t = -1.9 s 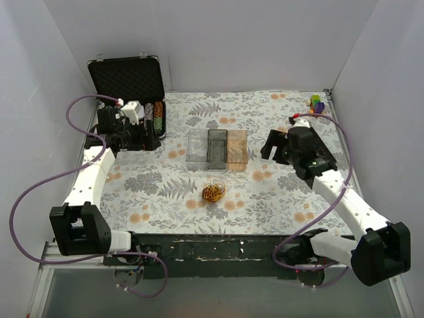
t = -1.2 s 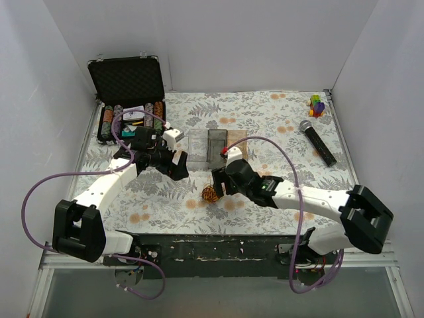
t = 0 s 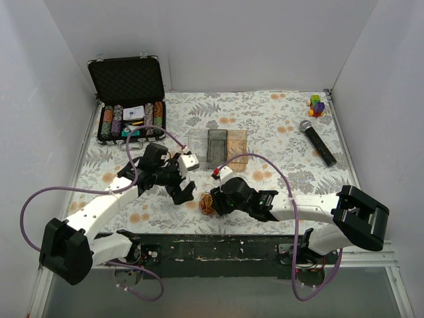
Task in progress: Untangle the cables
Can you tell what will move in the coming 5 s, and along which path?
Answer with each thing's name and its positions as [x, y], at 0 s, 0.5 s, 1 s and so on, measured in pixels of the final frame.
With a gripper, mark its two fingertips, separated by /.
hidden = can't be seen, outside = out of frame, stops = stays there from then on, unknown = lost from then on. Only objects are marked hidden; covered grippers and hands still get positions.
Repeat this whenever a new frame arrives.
yellow cable: [208, 203] [206, 203] [201, 203] [201, 203] [201, 203] [197, 200] [193, 196] [190, 196] [193, 198] [209, 205] [225, 211]
dark purple cable: [208, 203] [206, 204] [201, 204] [201, 204] [201, 204] [197, 200] [193, 197] [190, 196] [193, 198] [209, 205] [225, 211]
thin pink cable: [207, 202] [205, 203] [200, 203] [200, 203] [200, 203] [196, 198] [193, 194] [190, 192] [191, 185] [190, 161] [189, 138]
robot's left gripper: [185, 178]/[194, 199] [187, 179]/[188, 205] [193, 186]/[189, 205] [194, 190]/[190, 200] [192, 192]/[191, 193] [192, 180]/[191, 181] [194, 166]/[194, 168] [195, 166]/[195, 168] [191, 155]/[191, 157] [186, 122]/[187, 124] [160, 66]/[162, 68]
robot's right gripper: [212, 205]/[219, 200] [208, 205]/[215, 199] [202, 204]/[208, 199] [203, 204]/[208, 199] [203, 203]/[207, 199] [207, 200]/[213, 195] [204, 197]/[215, 187] [187, 196]/[197, 184] [175, 186]/[181, 181] [197, 201]/[206, 195] [210, 205]/[222, 199]

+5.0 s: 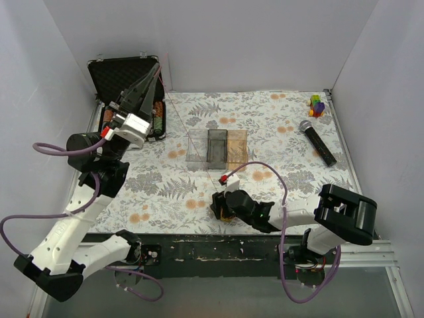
yellow cable: [225, 211] [221, 201] [217, 192] [201, 204] [197, 207] [199, 209] [202, 211] [205, 211] stops
dark purple cable: [225, 211] [221, 200] [217, 190] [201, 203] [197, 207] [199, 209] [202, 211] [205, 211] stops
thin pink cable: [189, 137] [173, 118] [157, 100] [166, 151] [172, 155] [171, 154] [168, 169] [183, 190] [186, 195] [189, 198] [192, 198]
robot's left gripper: [157, 63]/[160, 64] [133, 15]/[136, 17] outside [159, 69]/[161, 70] [164, 75]/[166, 77] [159, 76]/[161, 78] [144, 123]/[145, 124] [156, 154]/[168, 173] [173, 182]/[175, 207] [183, 195]/[183, 218] [190, 206]/[189, 209]
robot's right gripper: [211, 205]/[222, 199] [214, 206]/[224, 200] [218, 206]/[227, 202] [219, 204]/[232, 195] [189, 203]/[199, 189] [167, 202]/[175, 190] [185, 216]/[193, 202] [188, 214]/[196, 203] [192, 208]/[199, 201] stops

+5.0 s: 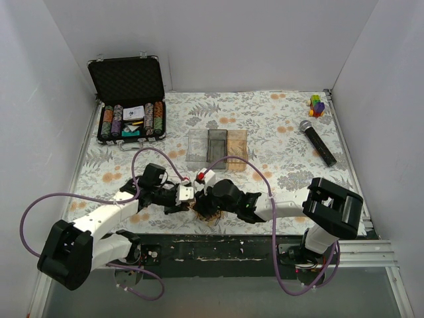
yellow cable: [207, 211] [208, 210] [199, 192] [199, 188] [202, 197] [202, 193] [211, 200] [223, 205] [228, 205] stops
dark purple cable: [207, 211] [208, 210] [198, 190] [199, 186] [201, 194] [202, 190] [209, 197] [218, 202] [221, 203] stops
thin pink cable: [192, 198] [195, 196] [193, 183] [194, 185] [194, 191] [195, 187] [202, 175] [190, 134] [193, 114] [199, 118] [197, 131]
robot's left gripper: [189, 206]/[189, 210] [188, 197]/[188, 198] [193, 159]/[193, 161] [192, 170]/[193, 171] [197, 180]/[197, 182] [197, 181]/[197, 183] [192, 151]/[193, 153] [176, 91]/[178, 93] [189, 76]/[191, 78] [194, 81]/[195, 83] [194, 93]/[195, 95]
robot's right gripper: [193, 207]/[198, 201] [198, 210]/[204, 203] [203, 212]/[208, 208] [207, 207]/[216, 196] [200, 198]/[207, 189] [202, 193]/[202, 193] [217, 205]/[217, 205] [230, 214]/[230, 214] [236, 212]/[236, 212] [238, 212]/[238, 212] [239, 212]/[239, 212]

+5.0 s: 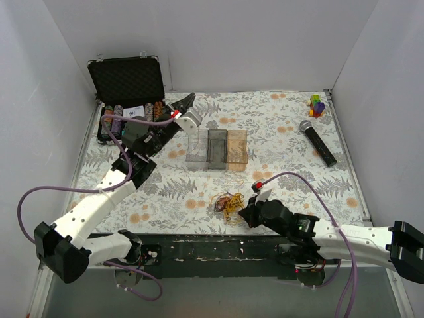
thin pink cable: [197, 131] [197, 140] [195, 149] [195, 152] stops
robot's left gripper: [194, 93]/[195, 95] [199, 103]/[200, 104] [190, 117]/[191, 118] [191, 127]/[192, 128] [193, 131]/[194, 132] [192, 146]/[193, 147] [196, 146]/[197, 149] [189, 124]/[202, 142] [178, 143]/[190, 154] [178, 143]/[189, 153] [175, 140]/[183, 149]

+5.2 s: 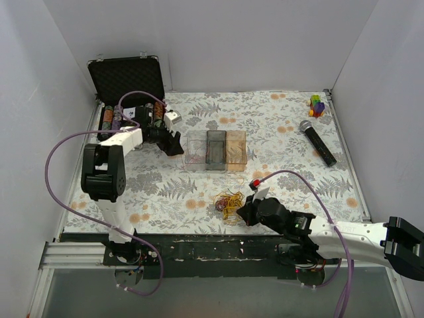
yellow cable: [230, 205] [230, 205] [230, 205] [229, 205] [229, 205] [228, 205] [228, 204] [231, 201] [237, 195] stops
dark purple cable: [225, 203] [225, 203] [224, 203] [224, 203] [223, 203] [223, 203] [223, 203] [228, 200] [239, 194] stops
robot's left gripper: [176, 143]/[184, 152] [180, 145]/[186, 153] [183, 146]/[183, 146] [183, 116]/[184, 117] [192, 122]/[192, 123] [196, 129]/[197, 130] [196, 132]/[197, 132] [193, 140]/[194, 140] [193, 137]/[194, 138] stops
robot's right gripper: [237, 210]/[237, 210] [236, 210]/[236, 210] [236, 210]/[236, 210] [235, 210]/[235, 210] [234, 209]/[234, 209] [234, 210]/[234, 210] [234, 210]/[234, 210] [225, 199]/[237, 193] [224, 174]/[236, 168] [217, 147]/[228, 143] [207, 140]/[210, 139]

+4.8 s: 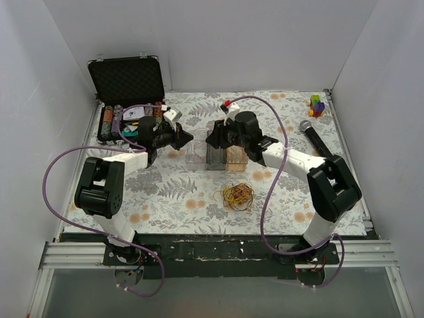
robot's left gripper: [193, 137]/[194, 137] [190, 136]/[191, 137] [189, 136]/[190, 137] [190, 137]/[191, 137] [191, 137]/[192, 138] [194, 140]/[194, 141] [190, 142]/[191, 143] [193, 146]/[194, 147] [191, 147]/[192, 148] [193, 153]/[196, 156] [194, 154]/[198, 159]
robot's right gripper: [207, 139]/[212, 137] [206, 139]/[212, 136] [205, 139]/[213, 135] [205, 137]/[205, 137] [190, 152]/[190, 152] [191, 149]/[193, 148] [193, 153]/[203, 148] [197, 140]/[206, 137] [197, 151]/[204, 149] [191, 148]/[197, 147] [193, 148]/[198, 148]

